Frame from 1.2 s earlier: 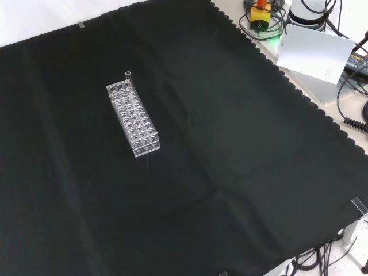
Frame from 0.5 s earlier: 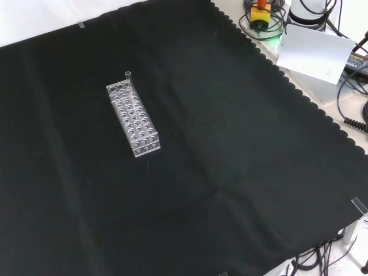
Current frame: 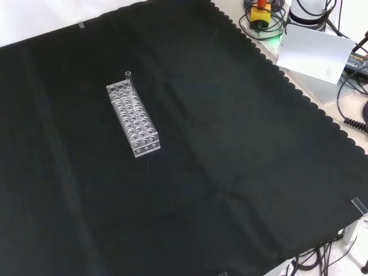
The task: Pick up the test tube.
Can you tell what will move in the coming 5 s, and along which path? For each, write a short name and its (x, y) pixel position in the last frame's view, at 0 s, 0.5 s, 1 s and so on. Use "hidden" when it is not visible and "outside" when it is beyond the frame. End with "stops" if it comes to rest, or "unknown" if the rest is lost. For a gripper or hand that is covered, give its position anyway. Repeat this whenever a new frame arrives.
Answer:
robot's hand: outside outside (141, 6) (131, 21) (125, 49) (125, 69) (129, 70) (131, 76) (132, 80) (130, 84) (128, 82)

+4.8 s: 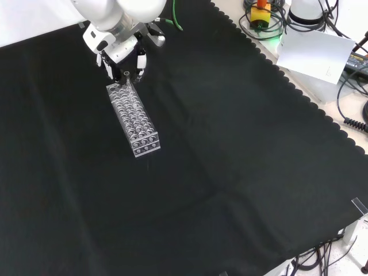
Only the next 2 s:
clear glass test tube: (130, 89) (128, 88) (128, 86) (127, 79) (125, 75)
robot's hand: (128, 83) (126, 78) (127, 76) (125, 69) (121, 60)

